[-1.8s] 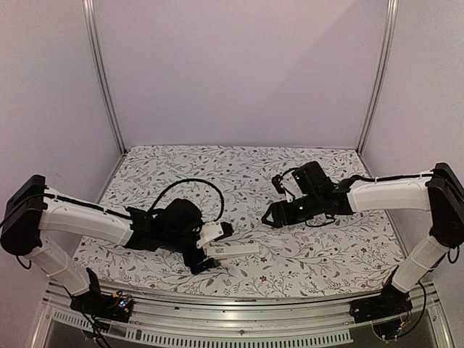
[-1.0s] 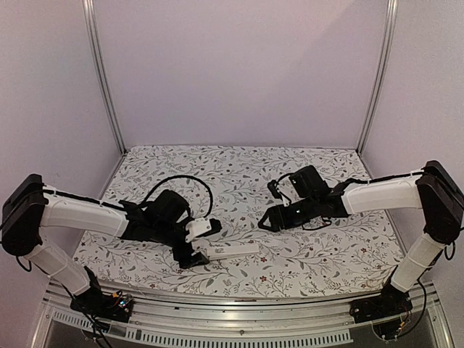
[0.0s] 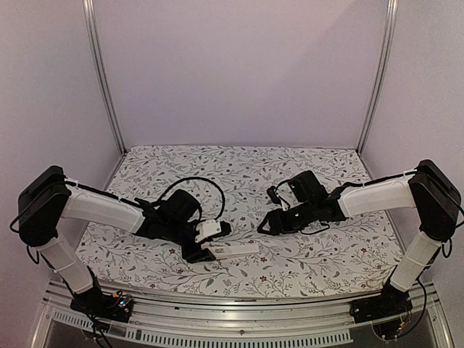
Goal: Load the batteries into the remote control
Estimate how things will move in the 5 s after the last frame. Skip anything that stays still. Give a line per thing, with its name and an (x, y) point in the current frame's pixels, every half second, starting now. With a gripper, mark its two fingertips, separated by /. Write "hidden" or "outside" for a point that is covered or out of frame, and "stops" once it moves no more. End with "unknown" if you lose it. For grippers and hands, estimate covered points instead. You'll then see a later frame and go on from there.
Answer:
robot's left gripper: (211, 241)/(214, 259) (214, 244)/(217, 257) (217, 247)/(219, 257) (219, 250)/(220, 257) (221, 249)/(222, 260) (217, 235)/(223, 254) (196, 229)/(206, 235) (193, 249)/(202, 254) (204, 252)/(210, 255) (205, 251)/(211, 255) (205, 243)/(219, 263)
robot's right gripper: (259, 230)/(270, 230) (259, 231)/(270, 230) (260, 232)/(271, 232) (259, 233)/(270, 232) (259, 233)/(270, 233) (259, 234)/(270, 233) (257, 234)/(268, 233) (253, 240)/(265, 239) (252, 240)/(263, 240) (252, 241)/(263, 241) (257, 234)/(269, 232)

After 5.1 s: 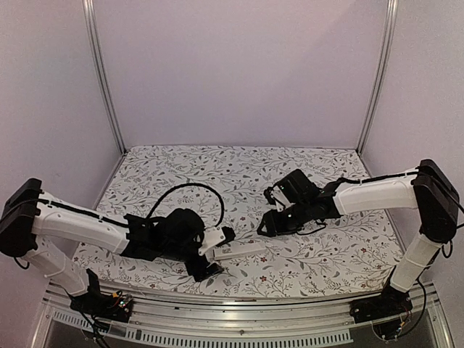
robot's left gripper: (211, 244)/(222, 270) (215, 243)/(220, 268) (220, 248)/(224, 264) (223, 252)/(225, 262) (224, 254)/(227, 263) (224, 253)/(227, 264) (224, 250)/(228, 264) (222, 234)/(227, 247) (218, 245)/(221, 251) (196, 218)/(211, 231) (154, 209)/(179, 211)
robot's right gripper: (258, 233)/(270, 232) (260, 235)/(270, 234) (262, 239)/(272, 238) (264, 240)/(271, 239) (264, 242)/(269, 241) (262, 244)/(267, 243) (262, 245)/(267, 244) (259, 238)/(266, 237) (247, 241)/(251, 240) (236, 240)/(244, 227) (226, 266)/(219, 241)

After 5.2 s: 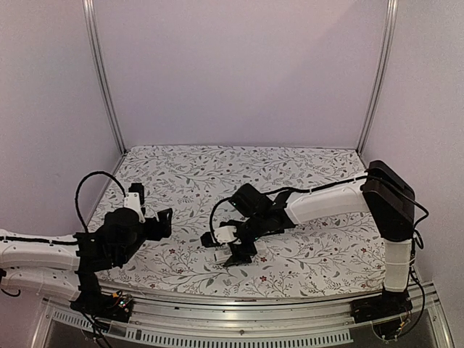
robot's left gripper: (145, 210)/(171, 210) (141, 208)/(167, 208) (141, 208)/(167, 208) (141, 208)/(167, 208) (149, 205)/(175, 212) (211, 233)/(225, 261) (221, 245)/(229, 271) (224, 249)/(229, 266) (225, 245)/(231, 265) (221, 231)/(230, 249) (223, 226)/(231, 245)
robot's right gripper: (225, 267)/(218, 243) (225, 268)/(219, 249) (224, 266)/(219, 253) (224, 267)/(218, 250) (217, 245)/(216, 222) (256, 207)/(270, 202) (264, 233)/(276, 231) (260, 241)/(271, 239) (260, 243)/(269, 242) stops

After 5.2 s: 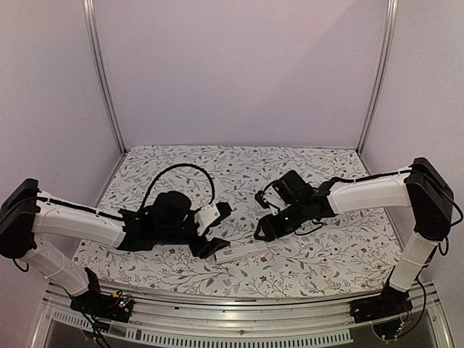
robot's left gripper: (219, 224)/(228, 243) (178, 203)/(198, 215) (164, 203)/(186, 212) (164, 203)/(186, 212) (164, 202)/(186, 212) (164, 203)/(186, 213) (177, 207)/(199, 224) (210, 238)/(220, 265) (220, 242)/(226, 262) (223, 244)/(227, 263) (225, 248)/(228, 262)
robot's right gripper: (255, 238)/(265, 234) (229, 261)/(227, 237) (223, 263)/(219, 239) (226, 263)/(223, 248) (226, 261)/(224, 250) (226, 262)/(223, 248) (224, 255)/(222, 236) (248, 214)/(261, 205) (258, 232)/(273, 229) (259, 235)/(272, 233) (259, 236)/(271, 234)

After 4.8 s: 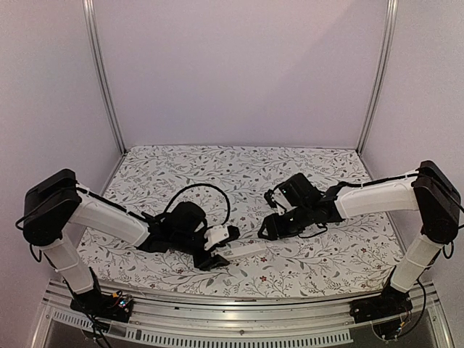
robot's right gripper: (259, 235)/(271, 234) (259, 236)/(271, 235) (259, 236)/(271, 235) (261, 240)/(271, 239) (261, 245)/(269, 245) (260, 247)/(266, 246) (257, 248)/(264, 248) (255, 247)/(264, 245) (261, 232)/(271, 230) (277, 236)/(277, 236) (265, 248)/(265, 248)

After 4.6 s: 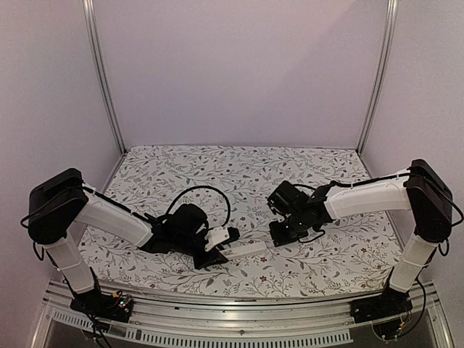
robot's left gripper: (224, 253)/(226, 260) (224, 253)/(226, 260) (224, 253)/(226, 260) (224, 253)/(226, 260) (224, 253)/(226, 260) (226, 244)/(230, 262) (219, 240)/(223, 250) (220, 245)/(224, 252) (217, 246)/(225, 266) (218, 247)/(223, 259) (221, 252)/(224, 258)
robot's right gripper: (276, 240)/(276, 240) (265, 248)/(265, 248) (270, 235)/(277, 233) (258, 241)/(266, 240) (257, 250)/(264, 248) (256, 249)/(262, 247) (256, 248)/(262, 246) stops

